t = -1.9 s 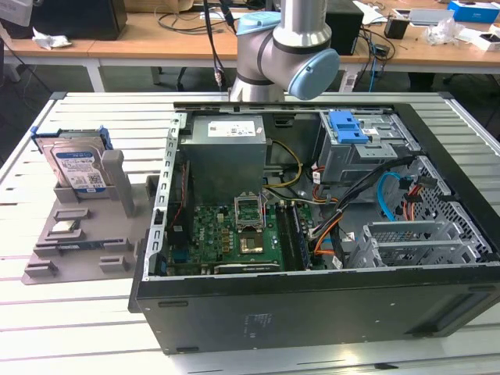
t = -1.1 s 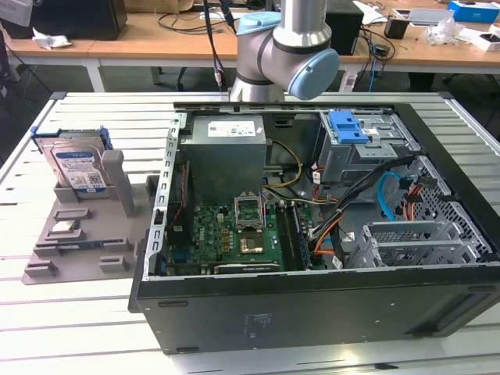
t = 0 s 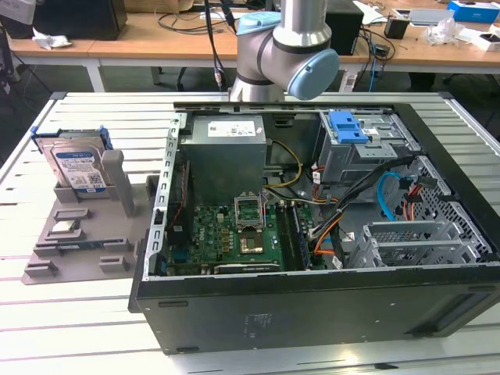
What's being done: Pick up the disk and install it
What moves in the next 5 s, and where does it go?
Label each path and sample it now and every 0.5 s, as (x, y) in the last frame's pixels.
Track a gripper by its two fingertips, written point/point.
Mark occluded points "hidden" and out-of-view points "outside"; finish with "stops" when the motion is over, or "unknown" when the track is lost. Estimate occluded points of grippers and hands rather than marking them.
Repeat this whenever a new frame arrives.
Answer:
gripper: (9, 110)/outside (11, 108)/outside (14, 106)/outside (16, 105)/outside (18, 104)/(1, 121) (24, 109)/(8, 126) (26, 112)/(10, 128) (29, 112)/(14, 128) (32, 113)/(19, 129) (38, 111)/(26, 127) (45, 107)/(34, 123)

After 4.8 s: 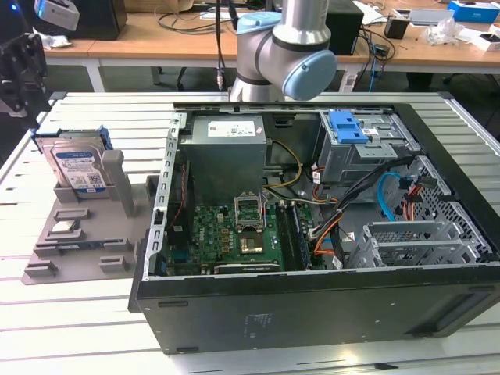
gripper: (42, 109)/(31, 125) (46, 107)/(36, 123) (47, 109)/(37, 125) (48, 111)/(38, 126) (49, 112)/(39, 128) (49, 114)/(40, 130) (51, 117)/(42, 133) (56, 121)/(47, 137) (60, 127)/(53, 143) (63, 135)/(57, 150) (66, 141)/(59, 156)

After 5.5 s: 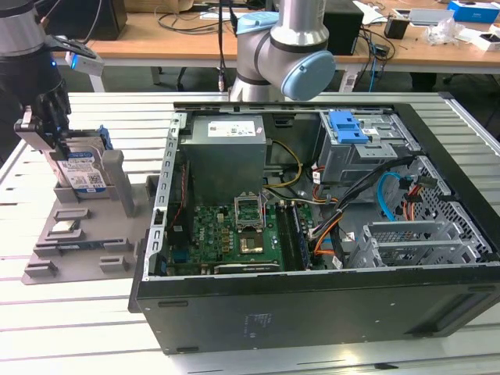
hard disk in blue caddy: (80, 164) (80, 164) (80, 164) (80, 163) (80, 163) (80, 162) (79, 161) (77, 158) (76, 155) (75, 152) (73, 149)
gripper: (66, 141)/(60, 157) (66, 141)/(60, 157) (65, 144)/(61, 155) (65, 144)/(61, 155) (65, 144)/(61, 155) (65, 144)/(61, 154) (64, 141)/(59, 152) (62, 138)/(58, 149) (61, 135)/(57, 146) (59, 131)/(55, 142) (58, 127)/(53, 138)

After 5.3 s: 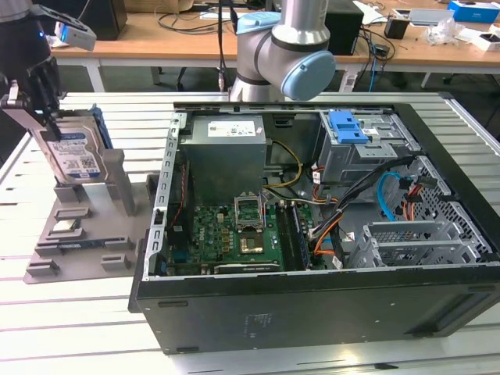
hard disk in blue caddy: (73, 148) (71, 144) (69, 140) (67, 136) (66, 132) (64, 128) (62, 124) (59, 117) (55, 107) (50, 93) (45, 79)
gripper: (57, 125)/(52, 136) (55, 121)/(50, 132) (52, 116)/(47, 127) (50, 112)/(45, 123) (48, 107)/(43, 118) (47, 103)/(41, 114) (45, 99)/(39, 110) (42, 94)/(36, 104) (37, 83)/(31, 93) (31, 69)/(24, 79) (23, 52)/(16, 62)

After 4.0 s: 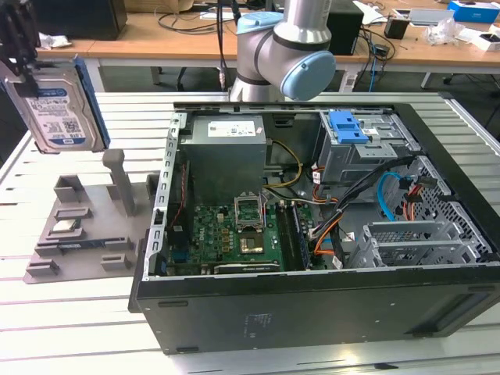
hard disk in blue caddy: (55, 107) (50, 93) (45, 79) (40, 65) (35, 52) (30, 41) (26, 30) (25, 26) (24, 25) (30, 25) (41, 25)
gripper: (37, 83)/(31, 93) (31, 69)/(24, 79) (23, 52)/(16, 62) (15, 35)/(7, 45) (9, 21)/(0, 30) (3, 8)/outside outside outside outside outside outside

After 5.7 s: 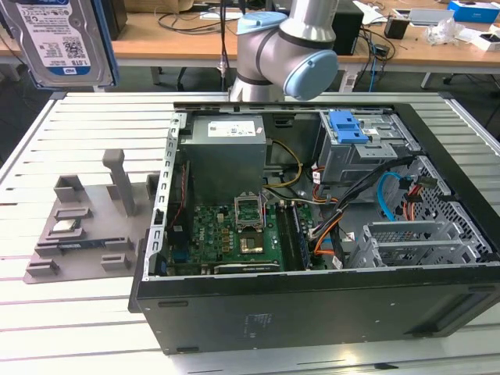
hard disk in blue caddy: (59, 25) (72, 25) (84, 25) (96, 25) (107, 25) (115, 25) (124, 25) (133, 25) (143, 25) (153, 25) (163, 25)
gripper: outside/(27, 0) outside/(43, 1) outside/(56, 1) outside/(71, 2) outside/(81, 2) outside/(90, 2) outside/(100, 3) outside/(112, 3) outside/(123, 3) outside/(134, 4) outside/(144, 4)

